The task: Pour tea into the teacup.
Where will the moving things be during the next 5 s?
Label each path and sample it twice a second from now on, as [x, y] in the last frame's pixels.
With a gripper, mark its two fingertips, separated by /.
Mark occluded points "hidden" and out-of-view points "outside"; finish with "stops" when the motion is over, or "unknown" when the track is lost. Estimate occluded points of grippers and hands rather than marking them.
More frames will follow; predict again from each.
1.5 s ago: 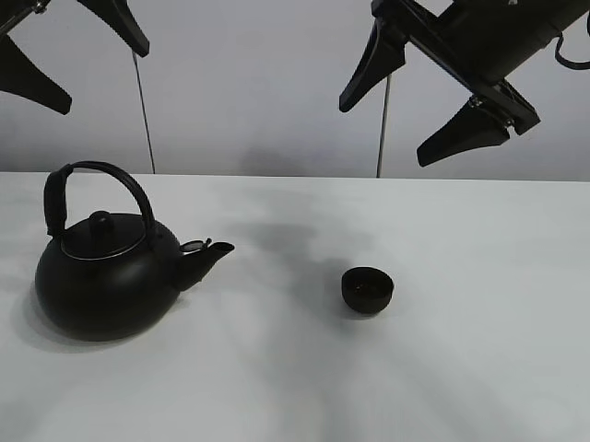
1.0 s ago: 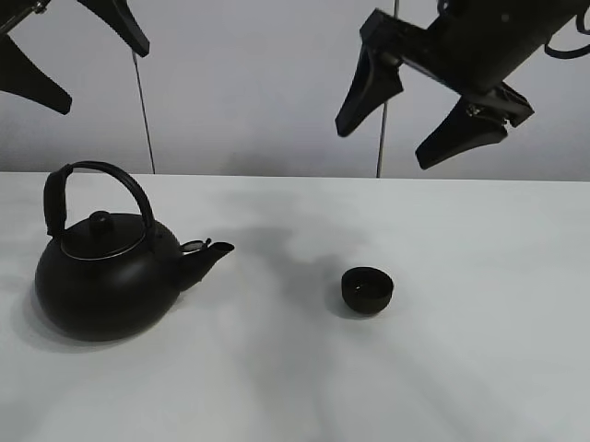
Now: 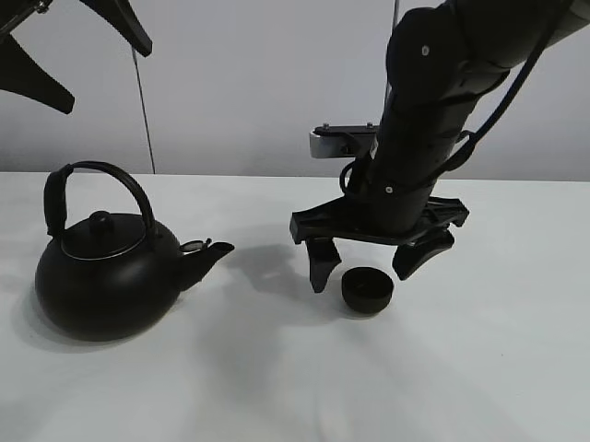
small black teacup: [367, 290] [344, 283] [321, 276] [298, 269] [299, 287] [300, 307] stops
right gripper: [318, 291]/[401, 278] [302, 292]/[376, 280] [285, 292]/[350, 282] [269, 293]/[325, 284] [268, 310]/[329, 298] [267, 328]/[334, 312] [257, 281]/[348, 262] [459, 188]/[553, 181] outside outside outside

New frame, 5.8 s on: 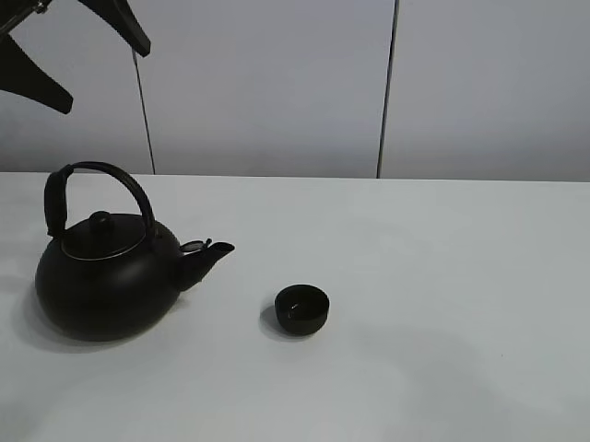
left gripper: [70, 110]/[147, 53] [70, 93]/[145, 40] [29, 138]/[72, 95] [9, 185]/[29, 151] [39, 236]/[64, 211] [59, 237]/[79, 214] [69, 227]/[85, 205] [65, 220]/[83, 198] [72, 220]/[87, 195] [82, 224]/[88, 195] [91, 229]/[90, 194]

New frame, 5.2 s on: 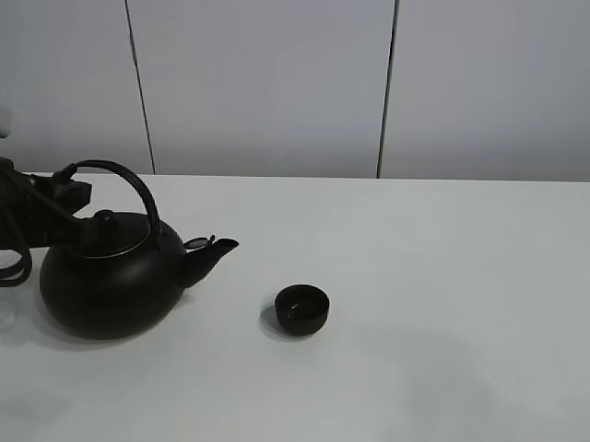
black teapot: [121, 262] [130, 257] [136, 256] [141, 228] [156, 231] [174, 238] [179, 232] [184, 224] [183, 212] [135, 234] [138, 252]
left gripper: [95, 230]/[90, 194] [106, 226]/[103, 189] [113, 225]/[115, 187] [118, 195]/[121, 157] [133, 199]/[147, 157] [154, 212]/[173, 162] [160, 204]/[178, 155] [164, 194]/[176, 149] [159, 172]/[153, 145] [104, 189]/[94, 168] [110, 212]/[99, 186]

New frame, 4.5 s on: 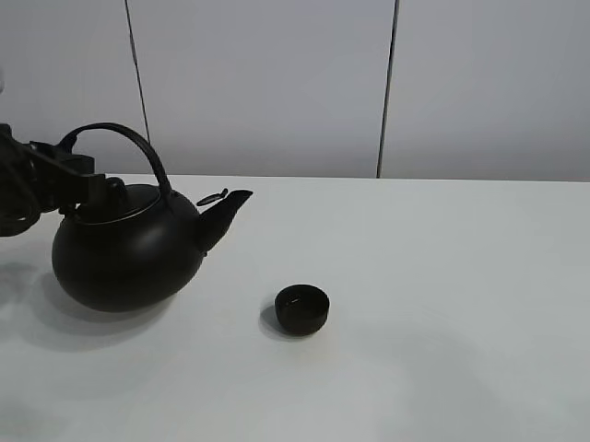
black teapot: [135, 233] [137, 251] [140, 264] [141, 267] stops
left gripper: [104, 188]/[94, 168] [109, 211]/[99, 185] [114, 224]/[106, 195] [118, 223]/[116, 192] [118, 222]/[128, 190] [100, 248]/[124, 216] [75, 216]/[106, 186] [52, 112]/[70, 92] outside outside outside

